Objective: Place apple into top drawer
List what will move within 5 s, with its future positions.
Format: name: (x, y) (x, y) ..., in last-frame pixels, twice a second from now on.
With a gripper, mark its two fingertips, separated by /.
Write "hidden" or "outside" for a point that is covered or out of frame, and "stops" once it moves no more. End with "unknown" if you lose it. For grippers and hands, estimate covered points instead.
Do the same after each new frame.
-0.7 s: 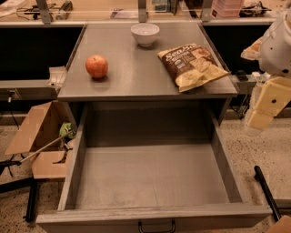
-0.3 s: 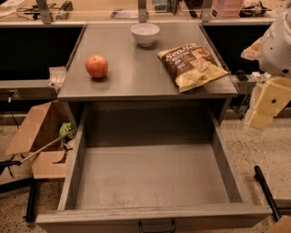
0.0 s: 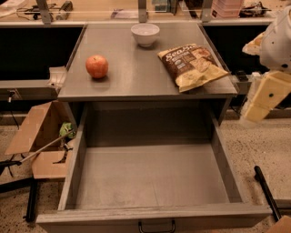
robot gripper with yellow fingers: (246, 124)/(244, 50) (220, 98)/(227, 36) (199, 84)/(210, 30) (178, 79)/(191, 30) (153, 78)/(166, 32) (128, 77)/(142, 34) (114, 79)/(129, 39) (106, 83)/(121, 45) (102, 84)/(120, 49) (100, 81)/(120, 50) (95, 79)/(115, 49)

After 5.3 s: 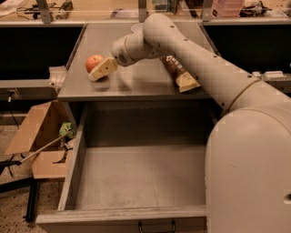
red apple: (97, 66) (96, 67) (92, 70) (89, 78) (86, 87) (94, 98) (102, 108) (112, 127) (121, 146) (126, 151) (129, 155)
robot gripper with yellow fingers: (91, 78)/(110, 48) (85, 75)/(100, 51) (80, 74)/(88, 59) (78, 85)/(84, 66) (75, 96)/(80, 72) (83, 108)/(87, 84) (92, 120)/(95, 96) (101, 138)/(105, 115) (111, 157)/(115, 134) (116, 161)/(121, 139) (119, 163)/(125, 142)

